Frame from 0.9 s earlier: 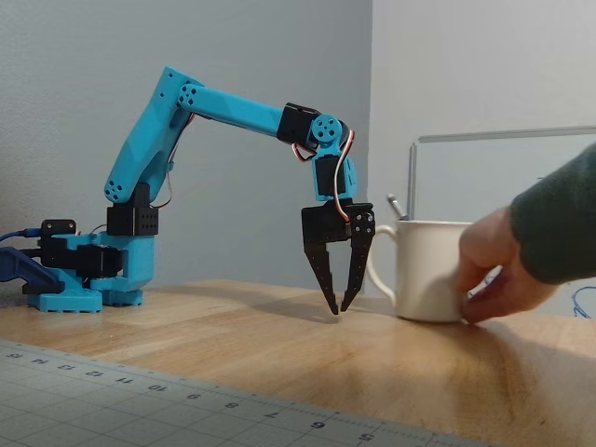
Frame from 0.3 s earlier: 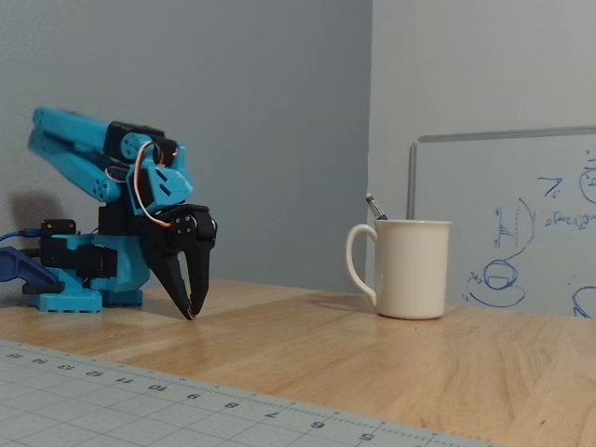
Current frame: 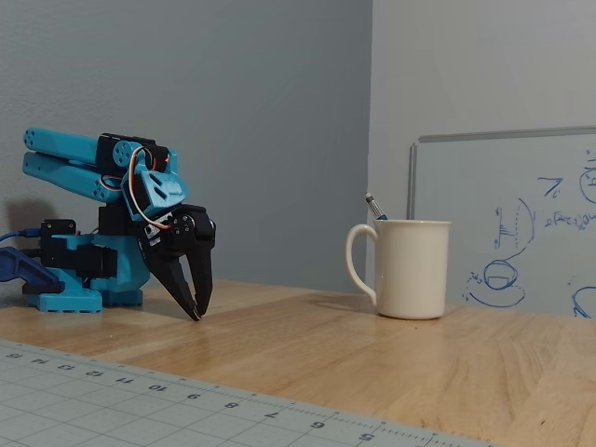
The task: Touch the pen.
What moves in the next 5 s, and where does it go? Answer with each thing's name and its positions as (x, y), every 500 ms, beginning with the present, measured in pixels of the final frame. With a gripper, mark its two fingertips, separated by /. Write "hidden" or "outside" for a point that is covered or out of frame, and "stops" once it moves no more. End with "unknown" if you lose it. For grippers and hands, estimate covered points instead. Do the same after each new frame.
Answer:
black robot gripper: (197, 320)/(201, 316) (197, 320)/(201, 316) (197, 320)/(201, 316) (236, 287)/(240, 282) (275, 253)/(279, 248) (314, 220)/(319, 214) (339, 210)/(344, 205) (365, 201)/(370, 196) (349, 210)/(354, 205) (362, 186)/(366, 180) (360, 190)/(365, 185)

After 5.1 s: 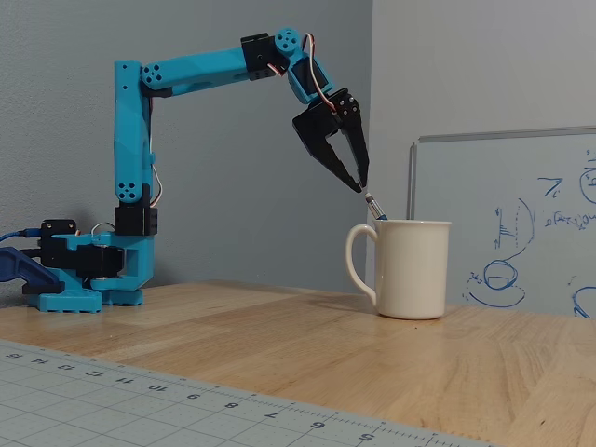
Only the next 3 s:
black robot gripper: (359, 192)/(364, 187) (360, 190)/(365, 184) (360, 206)/(366, 200) (360, 209)/(366, 203) (365, 201)/(371, 197) stops

